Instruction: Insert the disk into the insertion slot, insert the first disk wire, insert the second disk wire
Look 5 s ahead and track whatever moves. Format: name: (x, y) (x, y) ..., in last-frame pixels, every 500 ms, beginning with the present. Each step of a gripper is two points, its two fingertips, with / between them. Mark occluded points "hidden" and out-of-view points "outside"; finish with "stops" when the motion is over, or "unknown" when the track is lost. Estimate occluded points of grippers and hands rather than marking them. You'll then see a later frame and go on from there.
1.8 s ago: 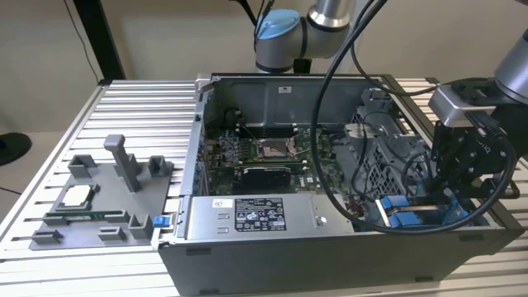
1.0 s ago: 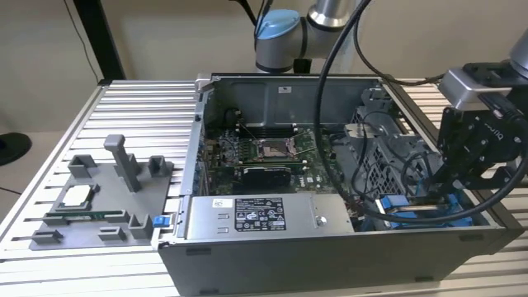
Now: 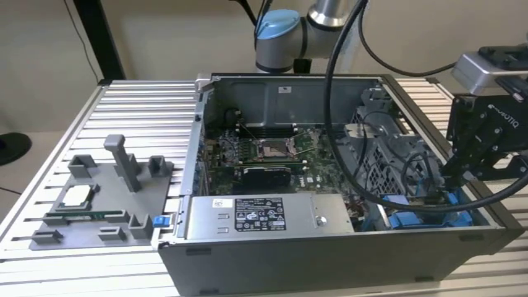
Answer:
gripper: (439, 149)/(474, 198) (444, 151)/(481, 199) (443, 153)/(479, 201) (454, 179)/(454, 179) (453, 178)/(453, 178) (443, 150)/(478, 198) (443, 151)/(478, 200) stops

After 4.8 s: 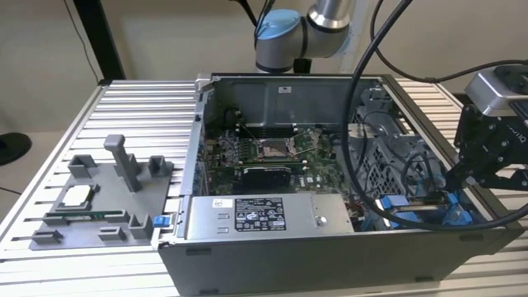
black disk cable: (427, 167) (427, 167) (427, 166) (427, 166) (427, 165) (427, 163) (427, 159) (423, 158) (418, 158) (413, 158) (413, 160)
gripper: (445, 151)/(476, 202) (445, 151)/(475, 202) (444, 148)/(472, 199) (444, 147)/(471, 198) (451, 176)/(451, 176) (452, 174)/(452, 174) (455, 167)/(455, 167) (450, 165)/(450, 165) (439, 166)/(439, 166) (431, 168)/(431, 168) (429, 170)/(429, 170)

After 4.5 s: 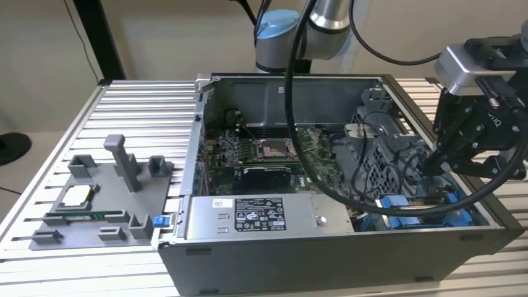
black disk cable: (413, 158) (413, 160) (413, 161) (413, 162) (412, 163) (411, 165) (410, 167) (411, 168) stops
gripper: (431, 168)/(431, 168) (429, 170)/(429, 170) (428, 171)/(428, 171) (431, 172)/(431, 172) (429, 174)/(429, 174) (427, 178)/(427, 178) (424, 182)/(424, 182) (425, 186)/(425, 186) (427, 188)/(427, 188) stops

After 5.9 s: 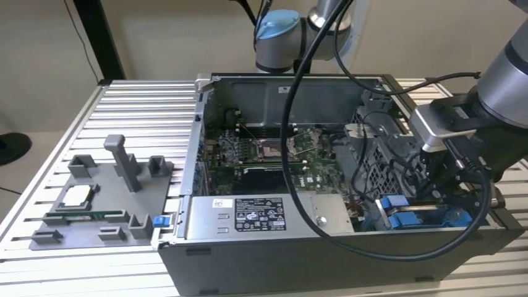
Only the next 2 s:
gripper: (424, 193)/(424, 193) (415, 166)/(442, 213) (421, 154)/(453, 207) (428, 143)/(462, 197) (430, 139)/(465, 194)

